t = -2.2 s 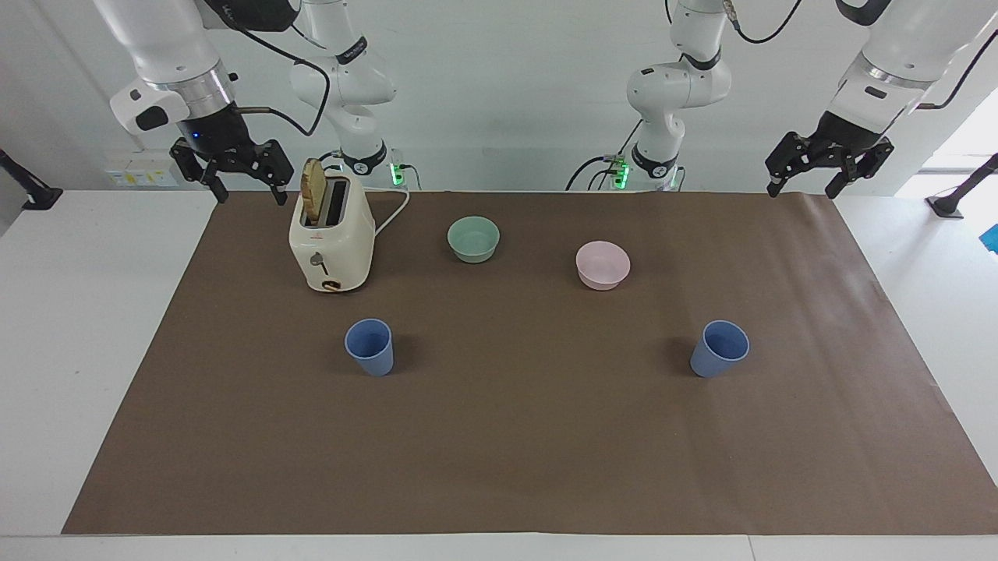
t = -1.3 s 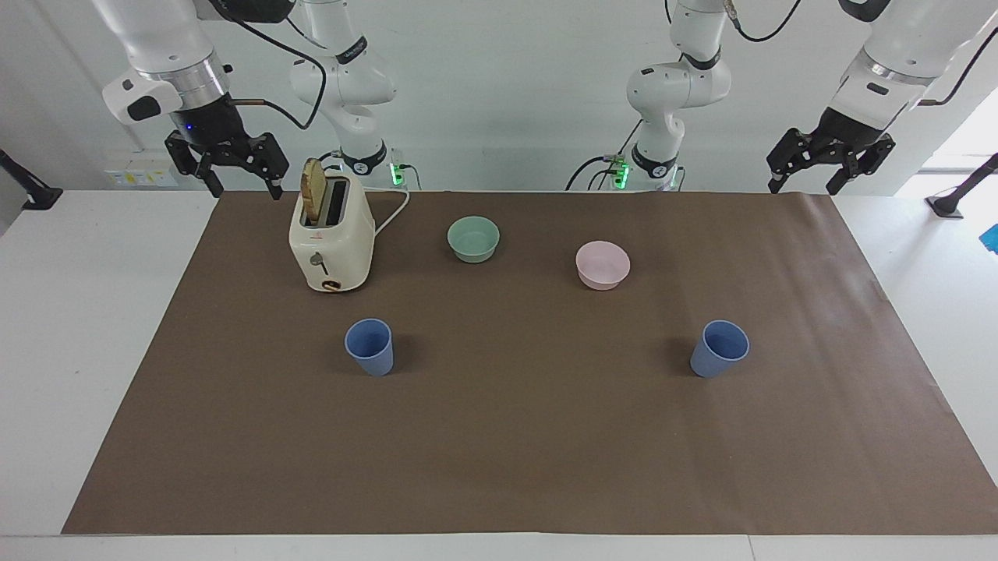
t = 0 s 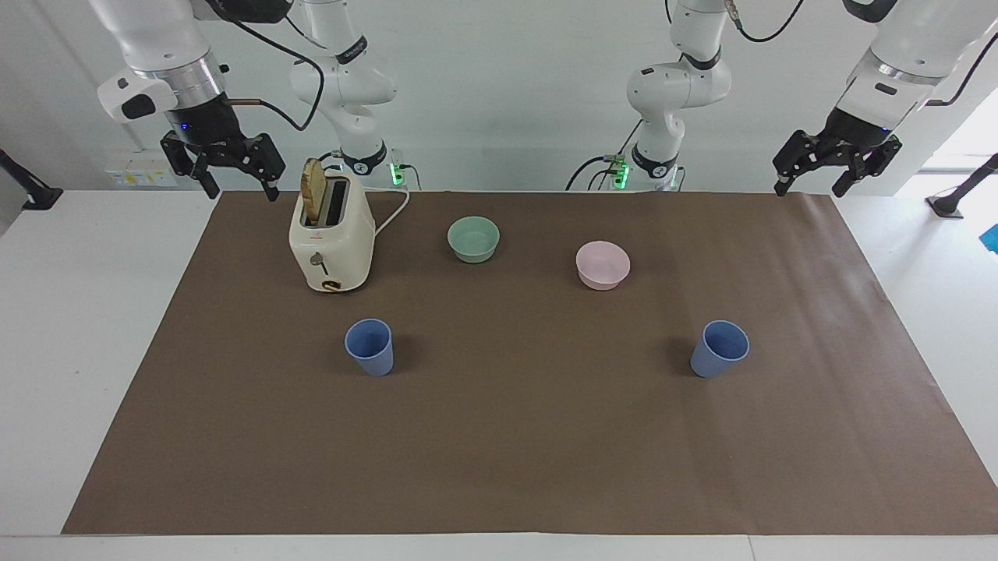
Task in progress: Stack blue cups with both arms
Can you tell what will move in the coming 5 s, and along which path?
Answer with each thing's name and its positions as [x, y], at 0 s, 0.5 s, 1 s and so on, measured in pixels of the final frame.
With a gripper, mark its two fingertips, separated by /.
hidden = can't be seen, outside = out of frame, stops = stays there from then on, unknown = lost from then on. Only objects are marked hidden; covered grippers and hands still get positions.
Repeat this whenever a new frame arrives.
robot's left gripper: [783, 193]/[837, 192] [784, 204]/[837, 202] [784, 210]/[837, 208] [784, 218]/[836, 216] [783, 218]/[836, 216] [783, 218]/[836, 216] [784, 216]/[837, 214] [795, 241]/[846, 237] [782, 318]/[826, 311] [749, 351]/[788, 340] [729, 353]/[767, 343]

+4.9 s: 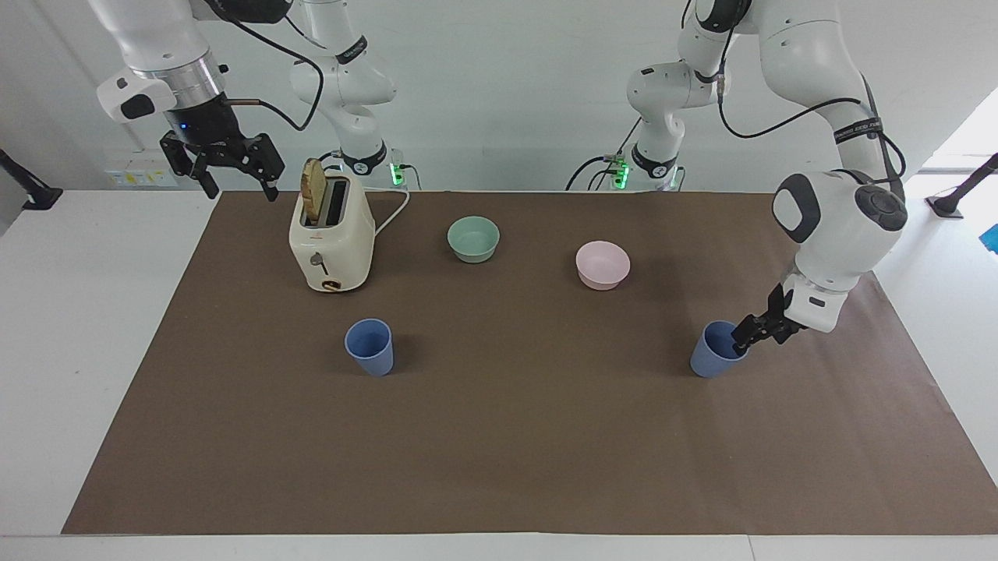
blue cup: [720, 347] [720, 347] [719, 346] [693, 338] [596, 320] [555, 325] [541, 326] stops
robot's left gripper: [729, 354]/[767, 343] [734, 352]/[764, 344] [740, 348]/[743, 348] [690, 329]/[692, 329] [597, 314]/[599, 313] [567, 323]/[569, 323] [559, 326]/[561, 325] [553, 327]/[563, 325] [569, 330]/[612, 321] [665, 296]/[715, 290] [711, 244]/[765, 243]
robot's right gripper: [216, 195]/[271, 198] [216, 195]/[271, 198] [216, 195]/[271, 198] [216, 195]/[271, 198] [216, 195]/[271, 198] [216, 195]/[272, 198] [217, 195]/[272, 198] [216, 195]/[272, 198] [221, 204]/[275, 207] [241, 272]/[291, 275] [277, 316]/[326, 316]

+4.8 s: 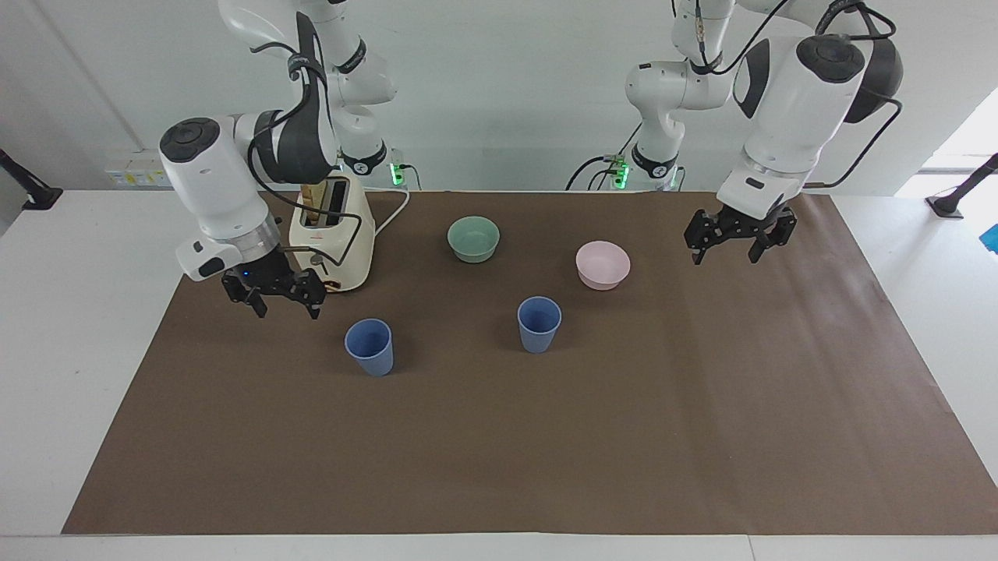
blue cup: [370, 346] [370, 346] [370, 346] [370, 346] [369, 347] [366, 349] [363, 348] [411, 329] [463, 312] [510, 291] [526, 284]
robot's left gripper: [696, 266]/[749, 263] [734, 217]/[790, 218] [731, 212]/[786, 215] [746, 183]/[801, 185] [749, 174]/[804, 176] stops
robot's right gripper: [261, 311]/[310, 313] [307, 318]/[354, 316] [308, 333]/[354, 332] [315, 347]/[359, 347] [332, 351]/[360, 350] [345, 352]/[347, 352] [339, 343]/[341, 343] [385, 327]/[387, 327] [449, 307]/[451, 307] [490, 288]/[492, 288] [504, 282]/[506, 282]

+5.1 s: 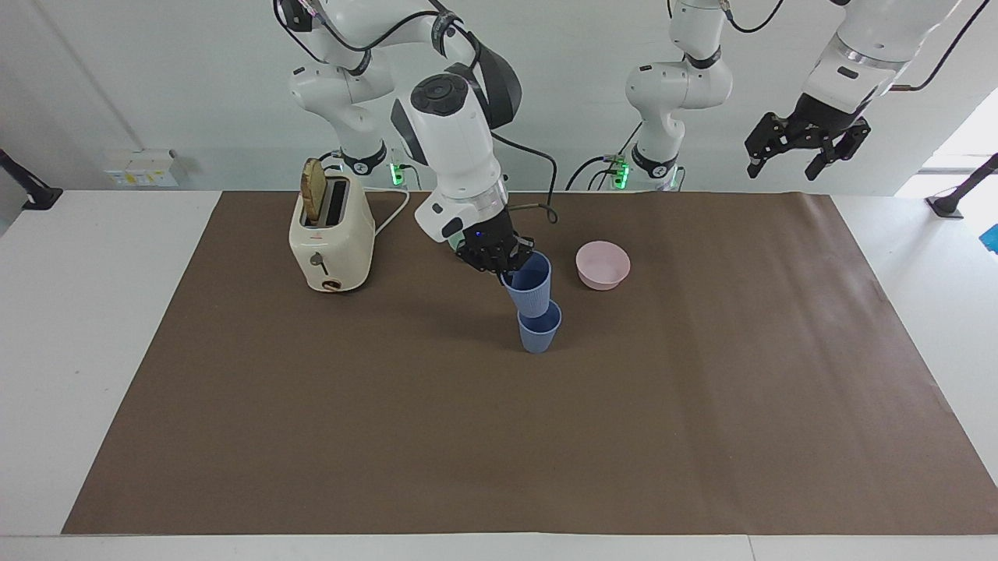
blue cup: [527, 284] [534, 288] [538, 295] [535, 297] [540, 312] stops
robot's right gripper: [505, 283]/[507, 283] [514, 288]/[516, 288] [515, 293]/[518, 293] [512, 295]/[514, 295] [504, 299]/[523, 299] [490, 296]/[536, 296] [448, 298]/[495, 299] [371, 277]/[422, 277] [297, 238]/[350, 238] [260, 215]/[314, 219] [243, 200]/[296, 204]

